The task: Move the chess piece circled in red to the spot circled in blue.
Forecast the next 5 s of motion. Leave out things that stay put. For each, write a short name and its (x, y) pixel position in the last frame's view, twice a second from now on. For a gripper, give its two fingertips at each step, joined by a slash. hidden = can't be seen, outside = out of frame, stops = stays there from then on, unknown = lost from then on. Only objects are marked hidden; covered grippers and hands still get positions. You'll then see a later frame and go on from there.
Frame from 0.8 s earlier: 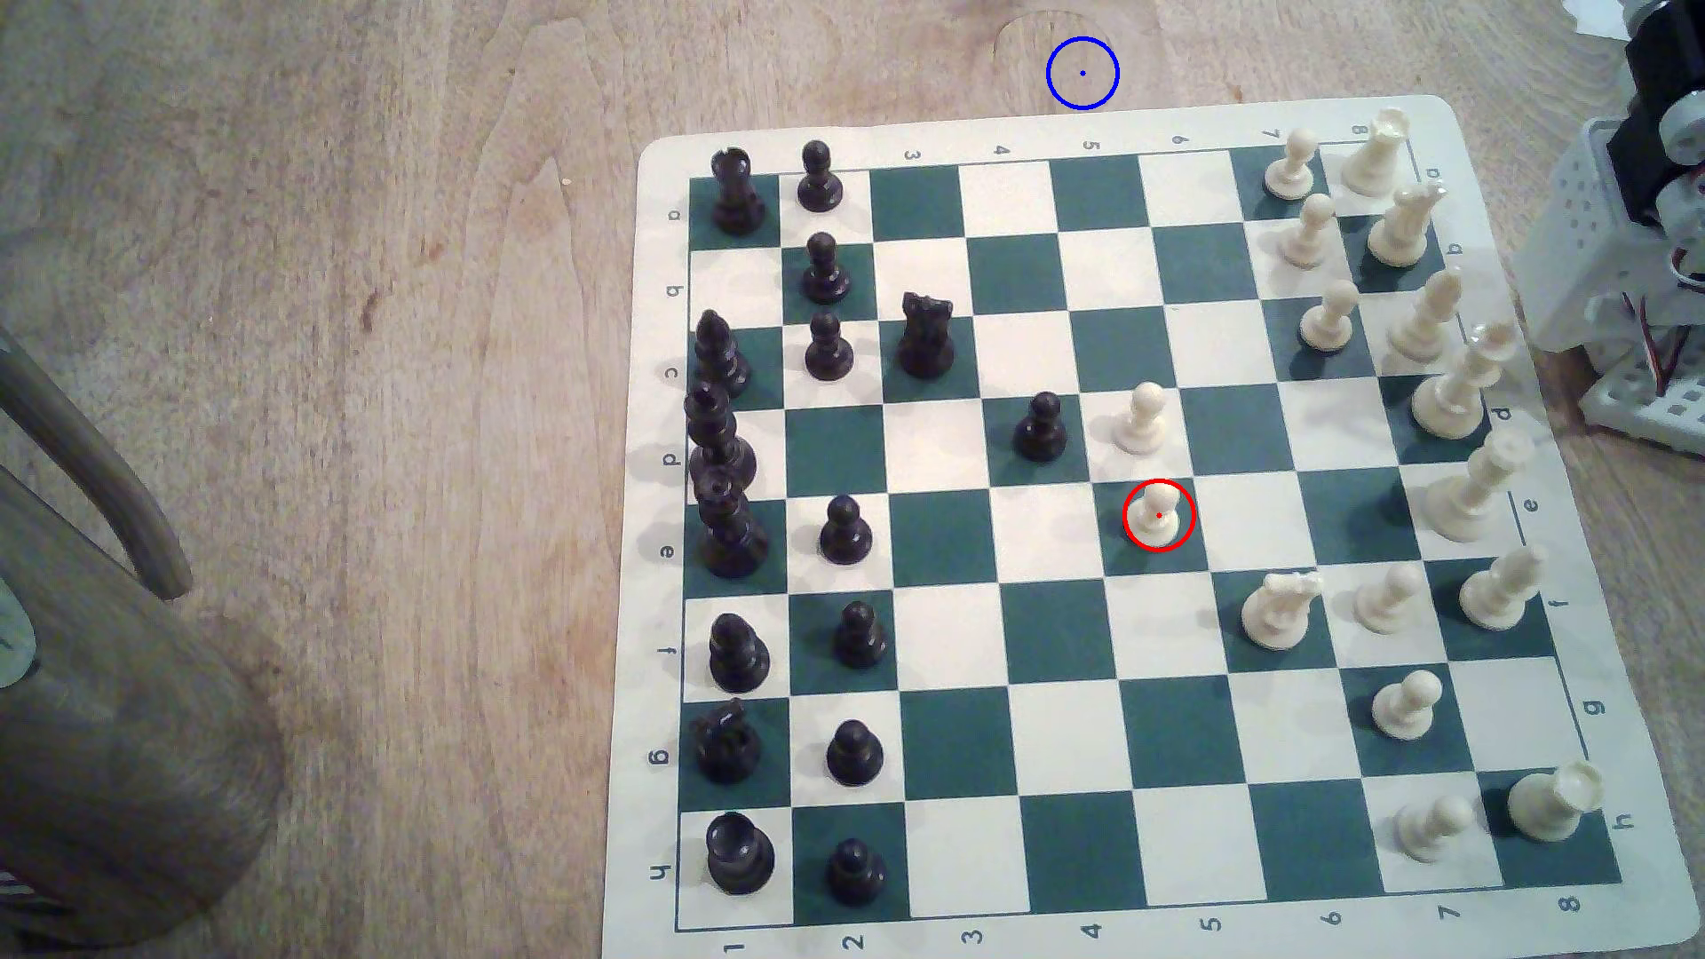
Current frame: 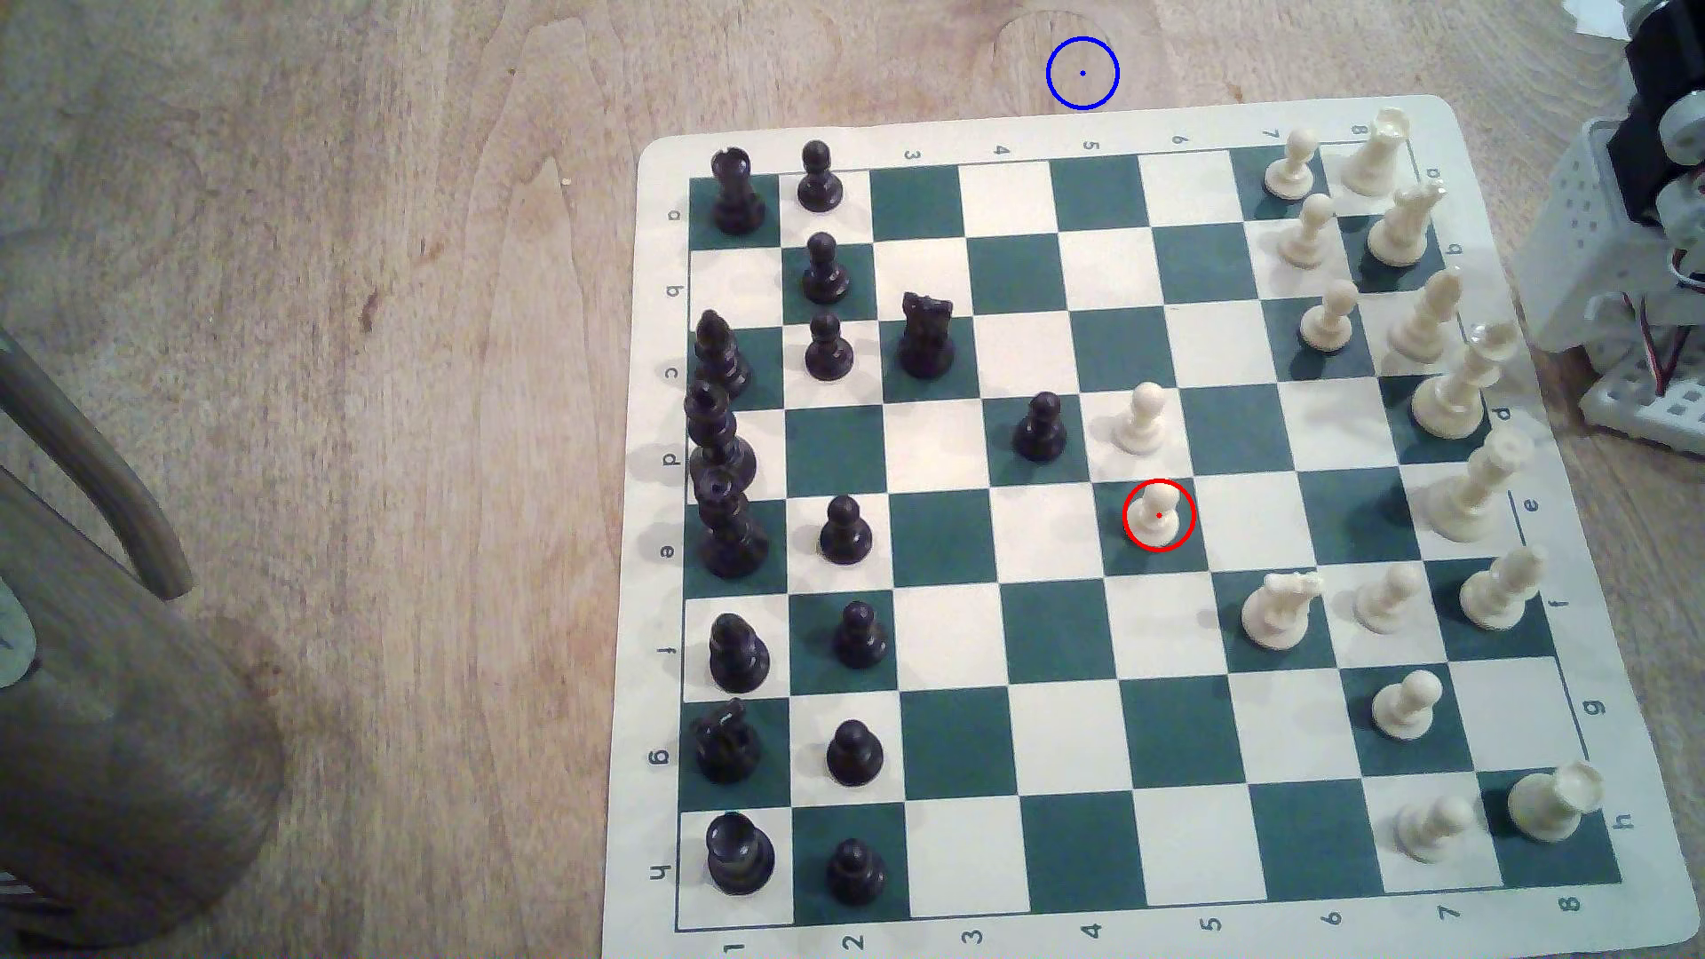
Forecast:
white chess pawn: (1154, 514) (1154, 514) (1154, 514) (1154, 514) (1154, 514) (1154, 514) (1154, 514) (1154, 514) (1154, 514) (1145, 425) (1130, 275)
gripper: outside outside outside (1217, 241)/(1217, 237) (1191, 383)/(1204, 360) (1170, 481)/(1189, 455) (1152, 509)/(1173, 481) (1144, 524)/(1164, 497) (1151, 535)/(1167, 512) (1152, 539)/(1160, 528) (1153, 399)/(1160, 387)

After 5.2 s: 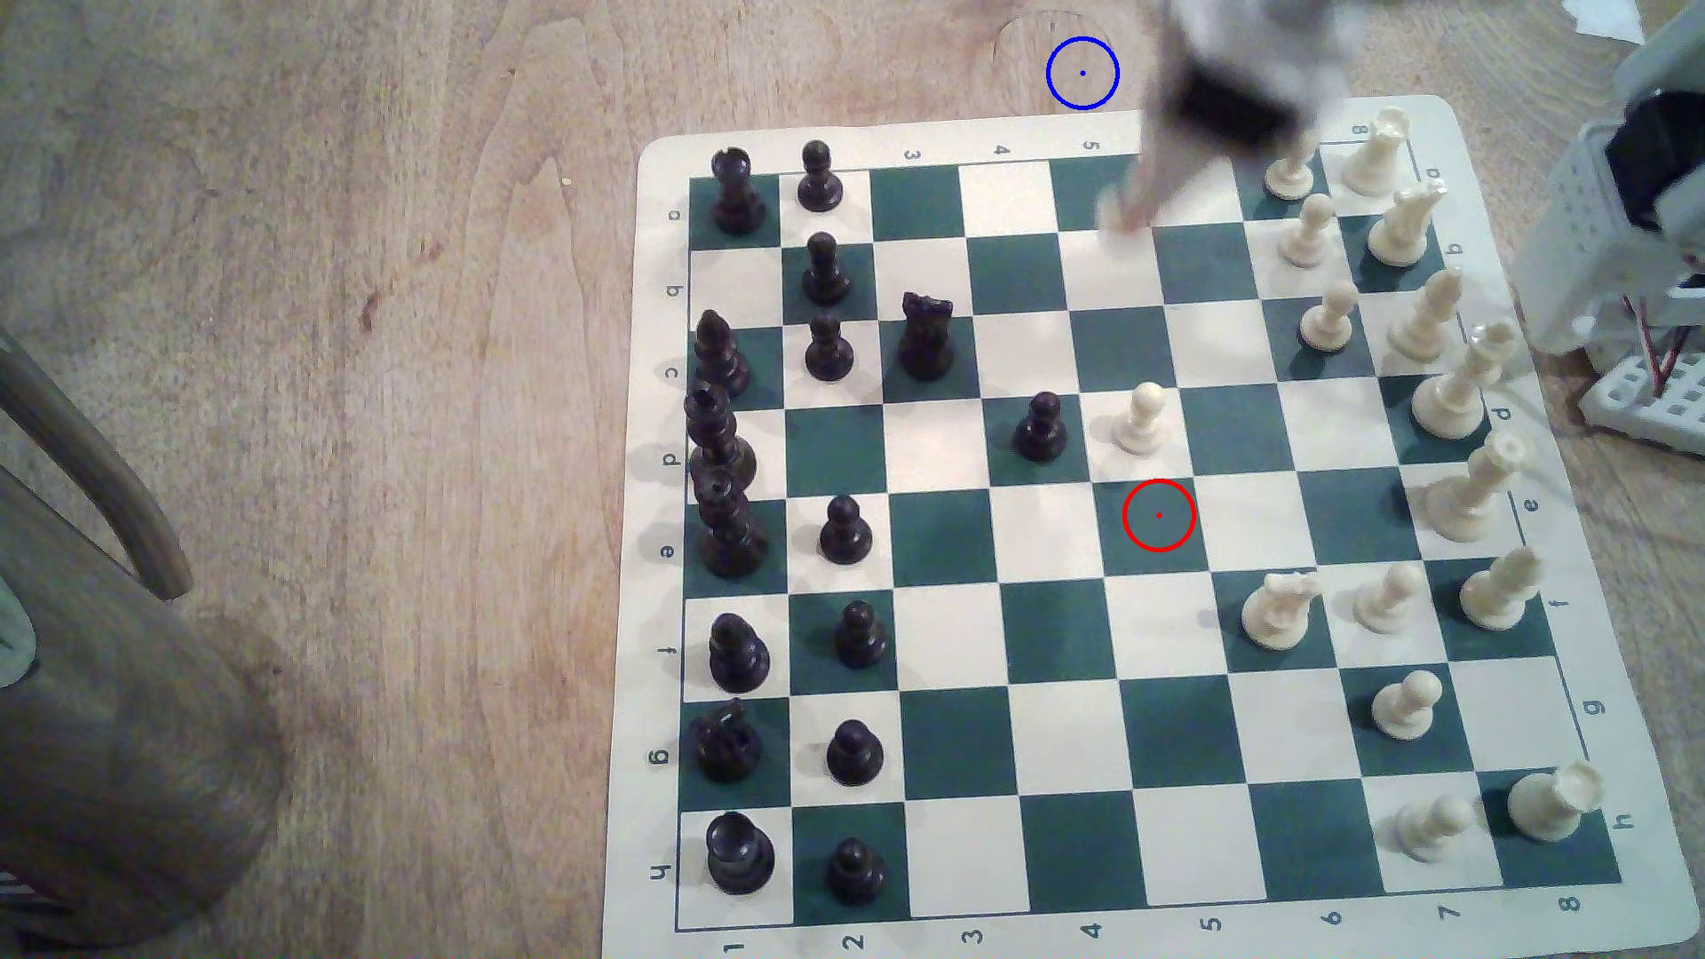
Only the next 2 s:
white chess pawn: (1124, 216) (1109, 113) (1092, 72) stops
gripper: (1117, 192)/(1126, 184) (1104, 19)/(1115, 14) (1074, 76)/(1085, 70) (1071, 80)/(1082, 74) (1061, 77)/(1100, 57)

